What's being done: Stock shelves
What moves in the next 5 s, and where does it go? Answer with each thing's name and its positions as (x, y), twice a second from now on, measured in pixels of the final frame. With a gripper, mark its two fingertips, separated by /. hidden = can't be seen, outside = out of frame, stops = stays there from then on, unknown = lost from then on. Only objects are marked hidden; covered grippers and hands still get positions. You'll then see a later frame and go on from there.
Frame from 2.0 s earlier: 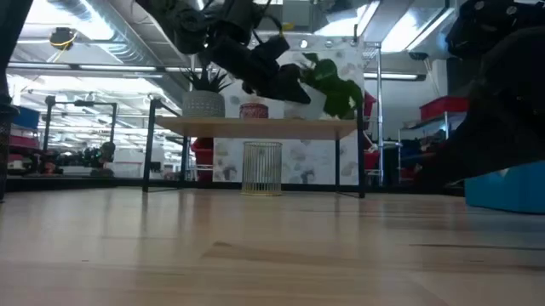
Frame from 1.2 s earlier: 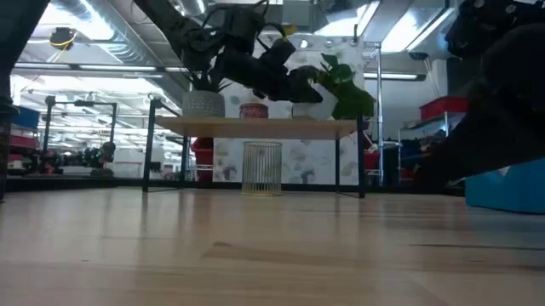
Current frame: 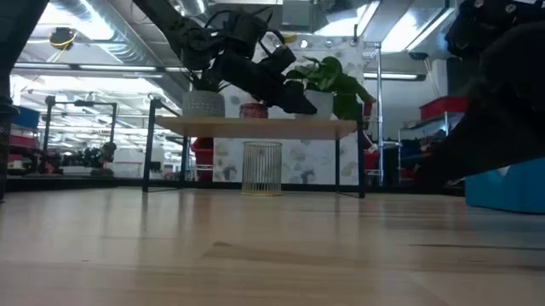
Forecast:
left gripper: (317, 111)/(305, 90) (317, 111)/(306, 85) (318, 111)/(307, 83) (318, 111)/(307, 83) (318, 111)/(307, 83) (319, 112)/(307, 85) (320, 110)/(307, 89) (321, 93)/(309, 81) (320, 64)/(309, 63) (297, 52)/(286, 60) (263, 90)/(252, 95)
right gripper: (412, 184)/(419, 188) (412, 183)/(418, 187) (373, 134)/(379, 139) (319, 68)/(325, 72) (312, 67)/(318, 72) (313, 92)/(320, 95) (318, 86)/(324, 90) (321, 93)/(328, 96) (319, 93)/(326, 95) (309, 82)/(316, 85) (309, 76)/(315, 80)

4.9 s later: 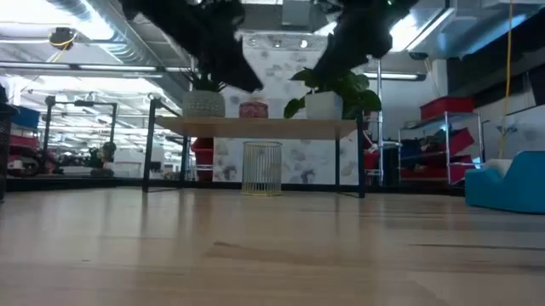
left gripper: (263, 87)/(254, 92) (261, 105)/(245, 110) (276, 109)/(259, 114) (272, 78)/(259, 88) (227, 36)/(219, 48) (132, 36)/(127, 41) (95, 33)/(91, 42) (149, 26)/(145, 30) (164, 24)/(160, 28) stops
right gripper: (308, 78)/(315, 82) (310, 66)/(316, 71) (310, 66)/(316, 71) (314, 80)/(320, 85) (305, 66)/(311, 71) (283, 14)/(288, 20) outside outside outside outside outside

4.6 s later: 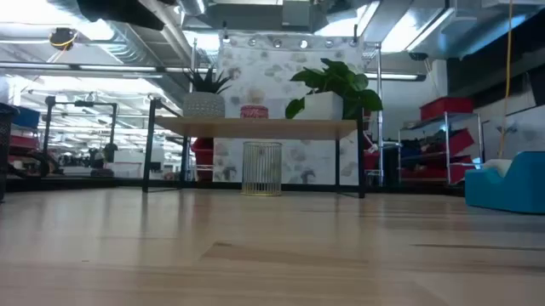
blue tape dispenser: (518, 183) (518, 183) (518, 183) (518, 183) (511, 183) (503, 183) (459, 169) (358, 133) (343, 149) (329, 164) (314, 179)
left gripper: (164, 25)/(161, 30) (165, 26)/(161, 31) (165, 27)/(162, 32) (165, 29)/(162, 33) (165, 29)/(162, 33) (165, 30)/(162, 34) (165, 30)/(162, 34) (165, 30)/(162, 34) (168, 21)/(162, 34) (170, 13)/(163, 34) (173, 4)/(163, 34)
right gripper: outside outside outside outside outside outside (439, 184)/(470, 176) (337, 142)/(375, 141) (325, 157)/(362, 155) (313, 172)/(349, 169) (301, 187)/(336, 184)

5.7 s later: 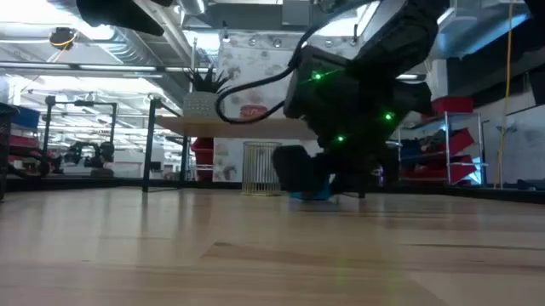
blue tape dispenser: (311, 179) (306, 179) (303, 179) (304, 179) (307, 179) (314, 179) (323, 180) (331, 180) (333, 180) (331, 180) (328, 180)
left gripper: (173, 4)/(163, 34) (171, 10)/(161, 39) (169, 16)/(160, 43) (170, 21)/(161, 46) stops
right gripper: (302, 190)/(333, 189) (294, 181)/(332, 179) (287, 175)/(331, 173) (289, 180)/(331, 176) (296, 182)/(341, 172) (303, 182)/(344, 171) (323, 175)/(357, 172) (356, 157)/(389, 161) (349, 164)/(380, 168) (334, 176)/(363, 177) (331, 176)/(358, 175)

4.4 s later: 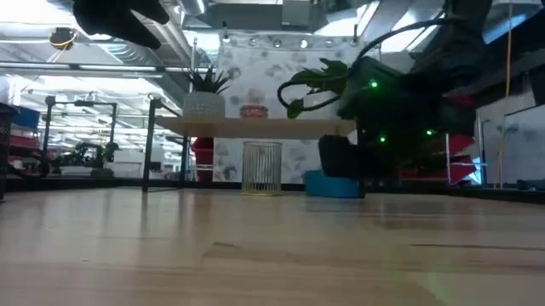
left gripper: (169, 22)/(160, 47) (169, 22)/(160, 47) (169, 22)/(160, 47) (169, 21)/(160, 47) (168, 21)/(158, 49) (110, 13)/(96, 28) outside outside outside outside outside
right gripper: (335, 176)/(364, 178) (331, 176)/(359, 176) (328, 176)/(354, 174) (324, 176)/(349, 172) (321, 150)/(352, 147) (308, 113)/(350, 119) (299, 99)/(347, 111) stops

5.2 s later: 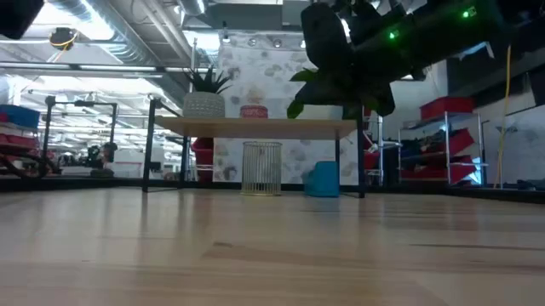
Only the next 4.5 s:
black mesh pen cup: hidden (41, 141) (119, 147) (216, 156) (264, 161) (271, 162) stops
left gripper: outside (49, 94)/(43, 87) (127, 104)/(120, 99) (223, 116)/(217, 114) (271, 121)/(264, 122) (268, 119)/(261, 128) outside outside outside outside
right gripper: (295, 98)/(347, 110) (292, 103)/(345, 115) (316, 85)/(347, 93) (345, 63)/(353, 68) (355, 57)/(361, 62) stops

